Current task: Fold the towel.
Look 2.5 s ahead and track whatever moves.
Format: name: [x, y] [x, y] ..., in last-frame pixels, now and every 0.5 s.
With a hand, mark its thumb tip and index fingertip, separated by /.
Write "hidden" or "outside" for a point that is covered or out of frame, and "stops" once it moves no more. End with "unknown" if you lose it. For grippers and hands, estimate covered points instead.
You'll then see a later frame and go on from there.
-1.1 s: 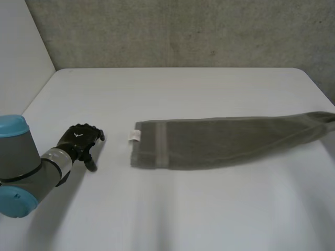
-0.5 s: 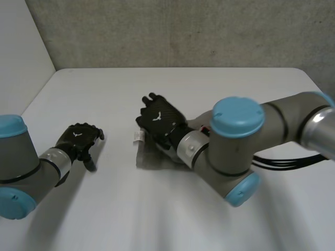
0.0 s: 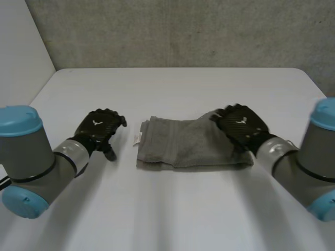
gray towel: [195, 143] [195, 143] [183, 142] [169, 143] [166, 146] [167, 147]
left robot hand: [113, 159]/[125, 125] [126, 170]/[141, 133] [122, 169]/[137, 130] [113, 155]/[124, 114] [131, 154]/[140, 116] [143, 155]/[151, 116]
right robot hand: [234, 156]/[211, 119] [243, 165]/[236, 150] [222, 123]/[214, 109] [171, 148]/[155, 121] [170, 154]/[155, 117] [195, 146]/[182, 105]

